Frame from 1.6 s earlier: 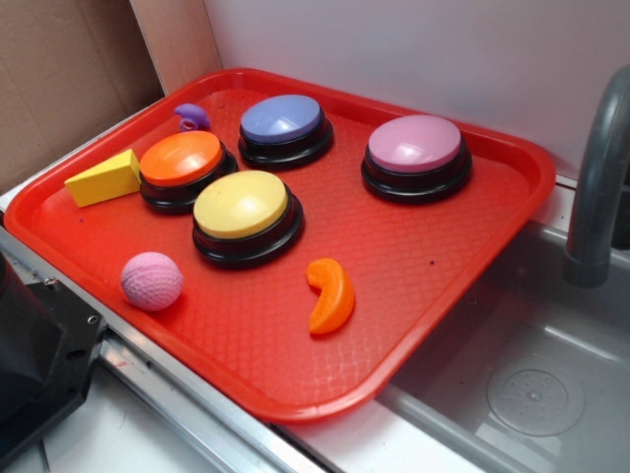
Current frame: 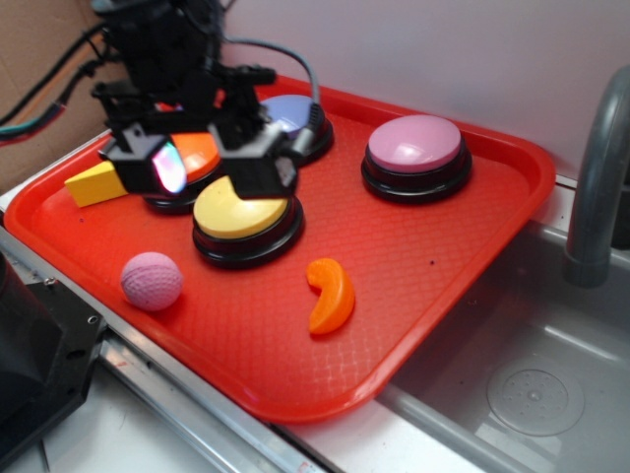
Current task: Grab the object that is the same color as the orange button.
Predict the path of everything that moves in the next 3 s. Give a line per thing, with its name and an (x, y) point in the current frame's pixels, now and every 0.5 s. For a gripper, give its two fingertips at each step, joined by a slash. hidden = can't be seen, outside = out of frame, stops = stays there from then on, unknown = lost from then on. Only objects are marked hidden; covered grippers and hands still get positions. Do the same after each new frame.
orange toy fruit slice: (332, 296) (326, 296) (319, 296) (313, 297) (315, 297) (317, 287) (304, 253)
robot's right gripper: (173, 194)/(258, 191) (266, 280)/(355, 280) (292, 321)/(378, 320) (305, 325)/(364, 323) (312, 323)/(366, 323) (309, 316)/(358, 321) (286, 244)/(331, 244)

